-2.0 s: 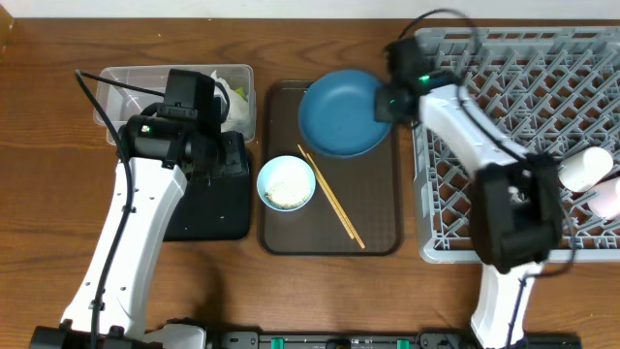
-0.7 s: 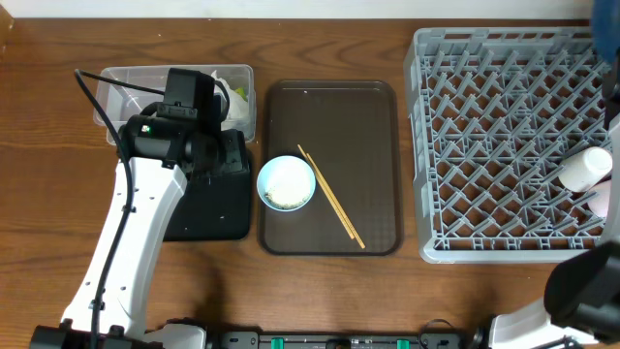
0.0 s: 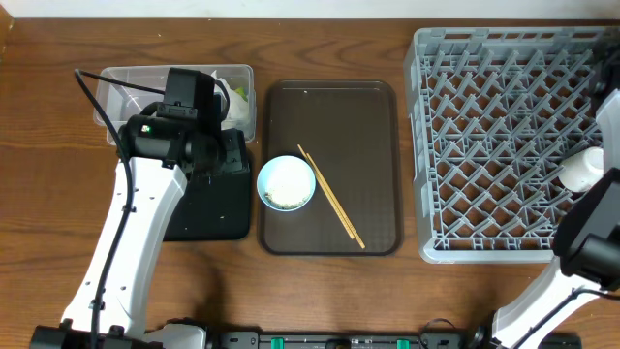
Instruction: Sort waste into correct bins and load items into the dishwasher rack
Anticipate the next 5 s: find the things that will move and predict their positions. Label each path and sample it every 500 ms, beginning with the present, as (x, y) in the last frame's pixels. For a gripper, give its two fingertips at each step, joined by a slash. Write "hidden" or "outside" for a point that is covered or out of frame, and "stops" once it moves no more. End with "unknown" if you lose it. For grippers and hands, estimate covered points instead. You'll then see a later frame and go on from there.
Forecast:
robot's left gripper: (214, 162)/(243, 158) (214, 160)/(243, 156) (214, 160)/(244, 156) (213, 160)/(245, 156) (188, 182)/(225, 174) (151, 196)/(192, 180) (185, 172)/(226, 159) (274, 159)/(312, 161) (306, 184)/(330, 189) (315, 188)/(323, 189) (314, 189)/(315, 189)
robot's right gripper: outside outside outside (610, 36)/outside (407, 85)/(441, 77) (313, 160)/(334, 150) (350, 138)/(379, 130) (446, 120)/(488, 123) (448, 122)/(491, 125) (448, 124)/(491, 127) (449, 126)/(493, 129)

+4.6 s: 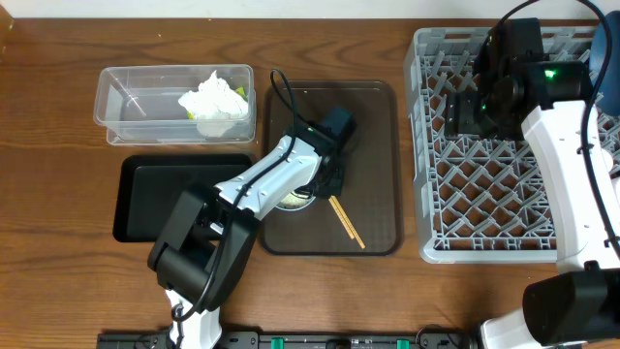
light blue bowl: (290, 183) (286, 177) (266, 180) (244, 185) (225, 187) (220, 181) (214, 176) (214, 172) (233, 177) (251, 181) (282, 192)
white rice: (291, 187) (287, 182) (261, 190) (232, 201) (209, 209) (211, 207) (214, 206) stops
robot's left gripper: (317, 188)/(322, 189) (313, 183)/(314, 183) (259, 164)/(260, 164) (227, 179)/(228, 178) (224, 169)/(224, 169) (213, 162)/(213, 161) (203, 160)/(203, 159) (201, 158)/(201, 157) (201, 158)/(201, 158) (240, 164)/(240, 164) (309, 196)/(310, 196)

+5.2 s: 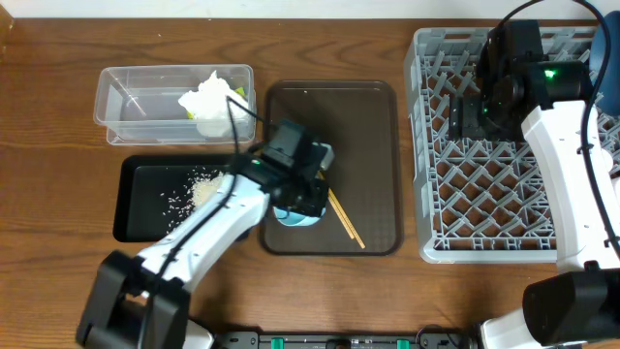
light blue bowl: (297, 198) (310, 204) (309, 202) (309, 202) (309, 202) (328, 190) (421, 130) (514, 71) (574, 51) (574, 78) (557, 87)
wooden chopstick: (335, 201) (347, 195) stops
robot's left gripper: (322, 202)/(324, 202) (331, 201)/(343, 204) (248, 189)/(273, 188) (174, 204)/(204, 190) stops
robot's right gripper: (454, 128)/(500, 130) (454, 128)/(501, 130) (438, 124)/(486, 127) (361, 149)/(402, 141) (327, 187)/(351, 181) (334, 194)/(334, 194) (394, 122)/(394, 122) (546, 34)/(546, 34) (595, 47)/(595, 47) (588, 74)/(588, 74) (570, 91)/(570, 91)

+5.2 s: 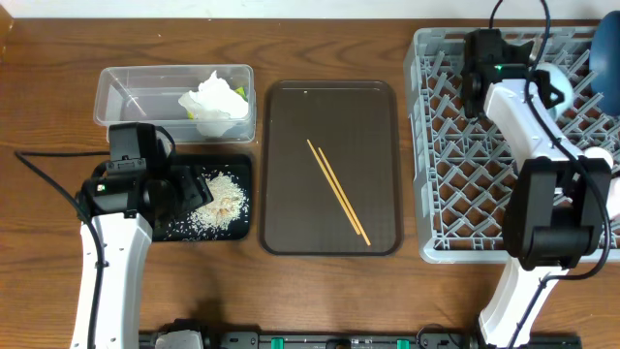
light blue bowl: (550, 91) (538, 97) (525, 102) (517, 106) (517, 106) (517, 106) (517, 106) (517, 106) (517, 106) (517, 106) hidden
wooden chopstick: (344, 197) (344, 197) (344, 197) (344, 197) (344, 197) (344, 197) (349, 194) (358, 193) (381, 179) (422, 147) (426, 160)
robot's right gripper: (560, 99)/(561, 99) (515, 108)/(536, 104) (429, 85)/(459, 81) (342, 160)/(363, 152) (336, 187)/(355, 178) (339, 186)/(359, 178) (343, 194)/(362, 185) (356, 190)/(356, 190) (362, 183)/(362, 183) (433, 140)/(433, 140) (442, 155)/(442, 155)

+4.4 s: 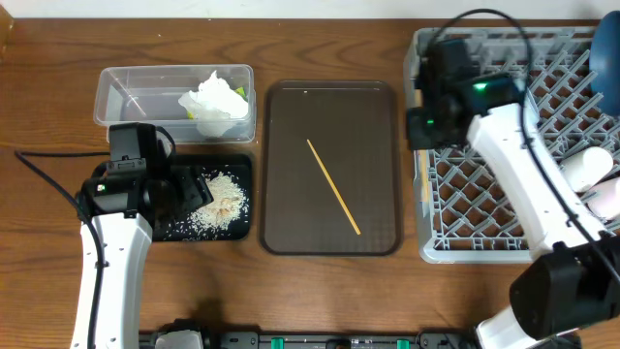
wooden chopstick: (421, 144) (426, 157) (430, 170) (432, 177) stops
wooden chopstick: (333, 187) (333, 187) (333, 187) (333, 187) (333, 187) (338, 188) (351, 190) (399, 168) (447, 145) (442, 151) (438, 157)
robot's left gripper: (171, 206)/(205, 191) (171, 206)/(205, 191) (171, 206)/(205, 191) (171, 206)/(205, 191) (171, 207)/(205, 191) (171, 207)/(205, 192) (171, 207)/(205, 192) (171, 207)/(205, 192) (171, 207)/(205, 192) (171, 207)/(205, 192) (177, 196)/(217, 181)
robot's right gripper: (419, 137)/(419, 137) (443, 151)/(443, 151) (433, 156)/(447, 156) (382, 134)/(405, 127) (326, 185)/(345, 174) (333, 195)/(341, 191) (356, 195)/(356, 195) (414, 128)/(414, 128) (447, 151)/(447, 151) (436, 153)/(444, 153) (435, 132)/(453, 132)

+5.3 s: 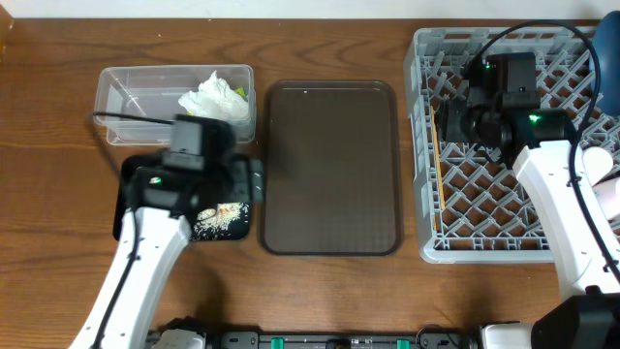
robot's left gripper: (220, 181)/(264, 180) (214, 210)/(259, 213) (184, 231)/(237, 236) stops
robot's right gripper: (435, 119)/(464, 121) (441, 143)/(468, 145) (449, 186)/(502, 187) (457, 203)/(512, 206) (456, 209)/(511, 212) (465, 212)/(521, 216) (458, 196)/(513, 194) (449, 199)/(501, 197) stops

